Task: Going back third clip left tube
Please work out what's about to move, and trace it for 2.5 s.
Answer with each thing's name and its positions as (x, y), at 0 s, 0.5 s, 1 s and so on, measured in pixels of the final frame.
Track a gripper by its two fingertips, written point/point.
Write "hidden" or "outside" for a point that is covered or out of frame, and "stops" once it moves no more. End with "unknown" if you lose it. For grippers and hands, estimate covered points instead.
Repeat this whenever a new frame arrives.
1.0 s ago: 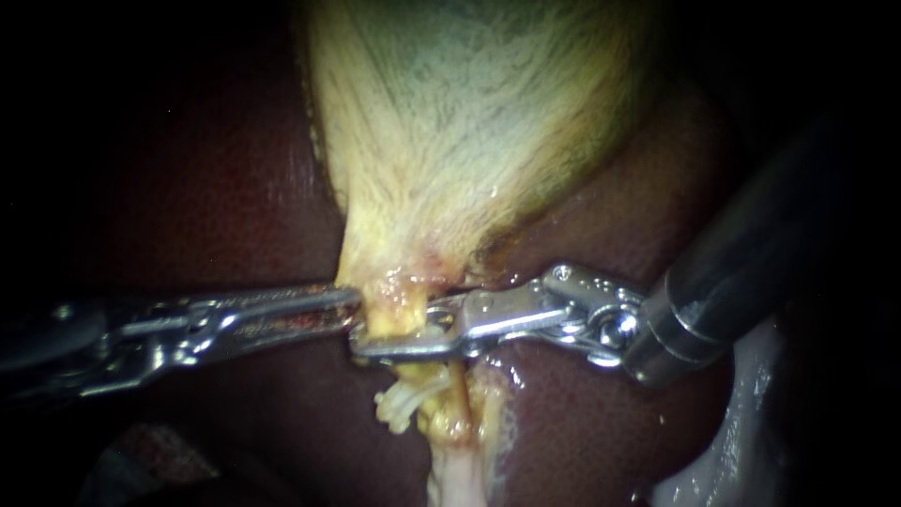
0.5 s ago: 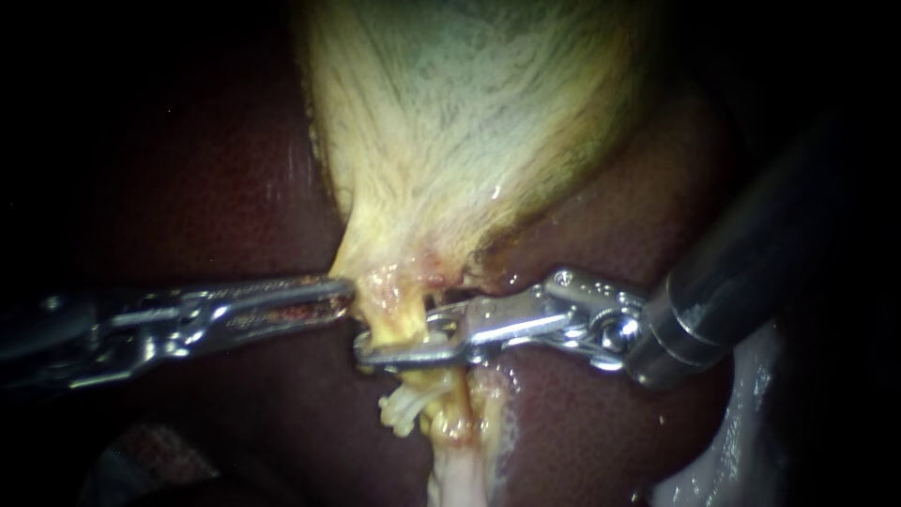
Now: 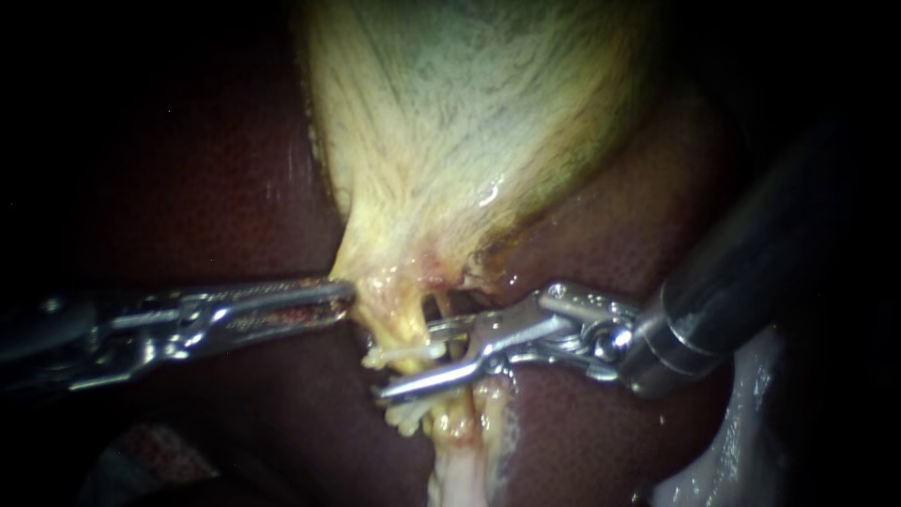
white surgical clip: (404, 353) (397, 358) (398, 354) (404, 352) (418, 351) (432, 350)
left gripper: (353, 287)/(351, 304) (353, 307)/(353, 324) (352, 298)/(351, 315) (360, 293)/(358, 309) (383, 292)/(381, 308) (406, 292)/(403, 307)
right gripper: (369, 344)/(377, 397) (376, 321)/(384, 392) (448, 313)/(458, 388) (496, 306)/(508, 384) (509, 299)/(522, 381) (522, 293)/(535, 377)

